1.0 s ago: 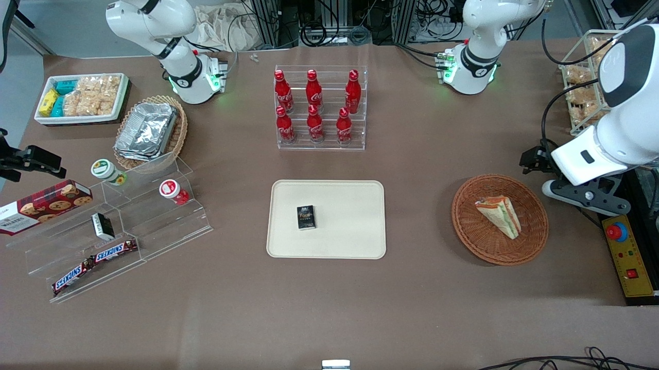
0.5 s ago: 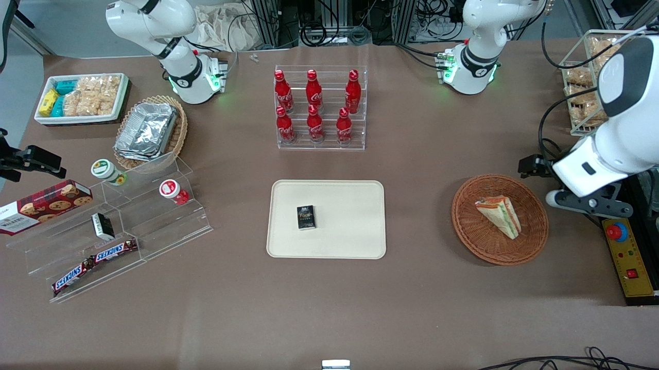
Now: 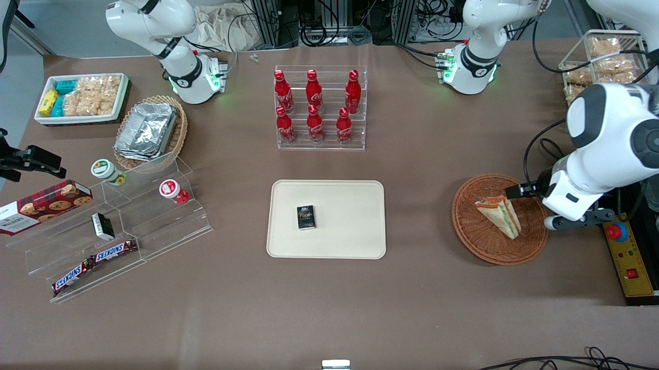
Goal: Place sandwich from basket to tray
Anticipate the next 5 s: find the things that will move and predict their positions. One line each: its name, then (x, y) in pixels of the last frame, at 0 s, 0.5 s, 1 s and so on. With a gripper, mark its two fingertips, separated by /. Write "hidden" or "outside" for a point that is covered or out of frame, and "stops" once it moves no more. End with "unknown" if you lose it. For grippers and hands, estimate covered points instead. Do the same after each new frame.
gripper: (511, 201)/(545, 195) (500, 213)/(526, 199) (497, 212)/(520, 196) (498, 214)/(520, 198) (498, 215)/(513, 203) (499, 215)/(504, 210) (505, 210)/(510, 207) (456, 199)/(461, 197) (380, 202)/(385, 201) (370, 213)/(376, 213) (361, 217)/(386, 214)

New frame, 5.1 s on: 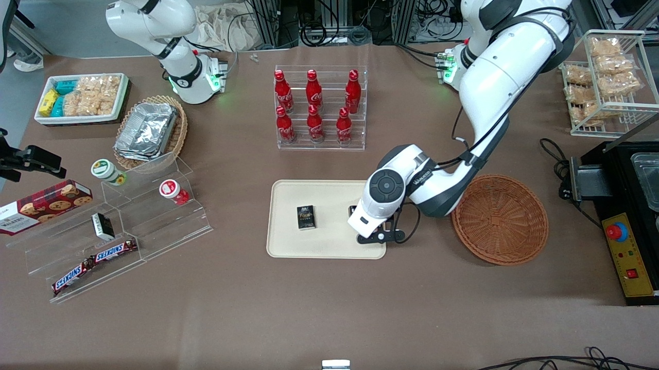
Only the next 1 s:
gripper: (359, 219)/(388, 216) (383, 228)/(414, 221) (425, 216)/(459, 206)

